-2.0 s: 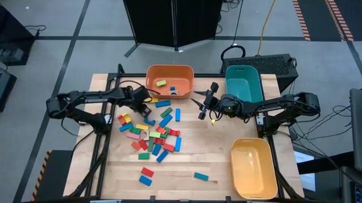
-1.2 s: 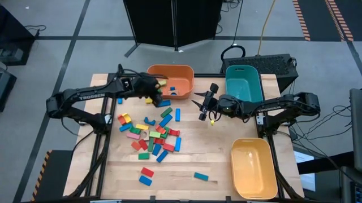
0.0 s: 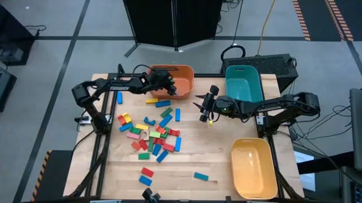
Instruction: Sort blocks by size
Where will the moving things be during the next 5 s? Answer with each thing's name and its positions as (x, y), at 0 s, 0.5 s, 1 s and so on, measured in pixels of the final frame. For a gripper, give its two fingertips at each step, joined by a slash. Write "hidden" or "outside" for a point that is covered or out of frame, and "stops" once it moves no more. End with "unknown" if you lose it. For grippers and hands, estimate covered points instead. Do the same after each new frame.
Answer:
dark green block: (170, 82) hidden hidden hidden (162, 89) (162, 89) (162, 89) (162, 89) (162, 89) (162, 89) hidden
blue arch block: (149, 121) (149, 121) (149, 121) hidden hidden hidden hidden hidden hidden hidden (164, 90)
robot's left gripper: (170, 79)/(174, 82) (170, 78)/(175, 84) (171, 83)/(175, 90) (163, 101)/(165, 109) (152, 115)/(152, 123) (150, 118)/(150, 127) (150, 119)/(149, 127) (151, 121)/(151, 126) (152, 121)/(152, 124) (158, 113)/(159, 115) (165, 92)/(166, 94)
robot's right gripper: (193, 102)/(195, 97) (193, 102)/(195, 97) (193, 102)/(195, 97) (193, 102)/(195, 96) (192, 105)/(194, 99) (192, 108)/(193, 102) (191, 111)/(193, 105) (191, 115)/(192, 109) stops

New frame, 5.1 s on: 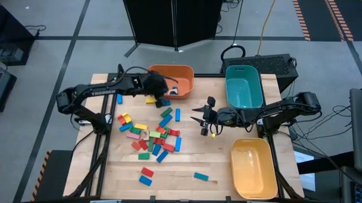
blue arch block: (164, 90) (167, 81) (169, 82) (175, 82) (175, 82) (175, 84) (178, 93) (179, 94) (179, 90) (179, 87) (179, 86)
orange plastic bin: (170, 81) (170, 81) (170, 81) (170, 81) (170, 81) (170, 84) (172, 90) (173, 89) (173, 86) (174, 83) (174, 82)
plain wooden arch block: (173, 92) (173, 92) (173, 92) (173, 92) (173, 92) (173, 94) (175, 102) hidden hidden hidden (179, 93)
small blue block: (174, 90) (174, 90) (174, 90) (174, 90) (174, 90) (174, 92) (176, 100) hidden hidden hidden (179, 91)
robot's left gripper: (165, 90)/(166, 92) (167, 83)/(168, 85) (166, 81)/(168, 84) (168, 76)/(172, 81) (168, 76)/(171, 81) (170, 91)/(171, 93) (171, 96)/(172, 99) (172, 105)/(172, 108) (177, 115)/(177, 118) (180, 98)/(181, 101) (178, 99)/(178, 102)

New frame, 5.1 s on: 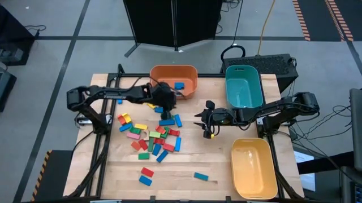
red arch block: (174, 133) (174, 133) (174, 133) hidden hidden hidden hidden hidden (171, 84) (173, 89) (173, 90)
robot's left gripper: (176, 105)/(176, 108) (176, 126)/(176, 130) (177, 129)/(176, 136) (176, 129)/(174, 138) (176, 130)/(175, 136) (177, 127)/(176, 132) (176, 103)/(177, 108) (173, 84)/(175, 88) (169, 79)/(172, 84) (169, 79)/(172, 84) (170, 85)/(172, 90)
robot's right gripper: (194, 122)/(194, 117) (194, 122)/(194, 117) (193, 124)/(194, 118) (194, 124)/(194, 118) (194, 124)/(194, 118) (194, 124)/(194, 118) (194, 124)/(194, 118) (194, 121)/(194, 115) (194, 117)/(195, 111) (191, 112)/(192, 106) (190, 113)/(191, 107)

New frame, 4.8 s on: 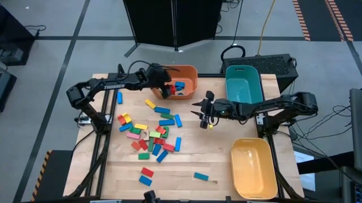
green arch block: (165, 133) (165, 133) (165, 133) (165, 133) (165, 133) (166, 132) (168, 131) (170, 128) (172, 117) (170, 97) (168, 83)
robot's left gripper: (170, 80)/(173, 86) (168, 92)/(170, 98) (163, 98)/(165, 105) (163, 118)/(163, 125) (165, 122)/(164, 129) (166, 123)/(166, 130) (168, 125)/(168, 128) (168, 123)/(168, 125) (170, 115)/(170, 117) (167, 91)/(168, 93) (162, 77)/(163, 78)

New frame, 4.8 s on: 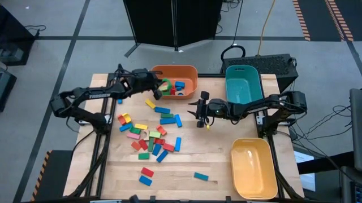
orange-red arch block: (162, 130) (162, 130) (162, 130) (162, 130) (162, 130) (162, 130) (162, 130) (162, 130) (162, 130) (162, 128) (164, 116)
robot's left gripper: (163, 80)/(164, 82) (163, 77)/(164, 78) (162, 78)/(163, 79) (161, 76)/(163, 80) (159, 90)/(161, 96) (156, 115)/(158, 120) (158, 122)/(160, 128) (157, 123)/(160, 130) (159, 125)/(160, 127) (160, 124)/(161, 126) (161, 112)/(161, 114)
robot's right gripper: (187, 110)/(188, 104) (185, 106)/(186, 101) (182, 103)/(184, 97) (185, 107)/(187, 102) (185, 108)/(186, 102) (184, 108)/(185, 102) (183, 112)/(184, 106) (183, 114)/(184, 108) stops

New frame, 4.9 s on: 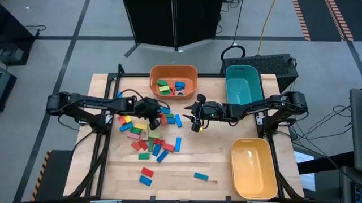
orange-red arch block: (163, 118) (167, 105) (168, 91) (169, 84) stops
robot's left gripper: (160, 114)/(161, 116) (164, 102)/(165, 104) (164, 86)/(165, 87) (165, 79)/(166, 80) (166, 80)/(167, 81) (165, 80)/(167, 82) (165, 78)/(167, 82) (165, 82)/(166, 87) (163, 107)/(163, 112) (158, 125)/(157, 130) (154, 133)/(154, 138)

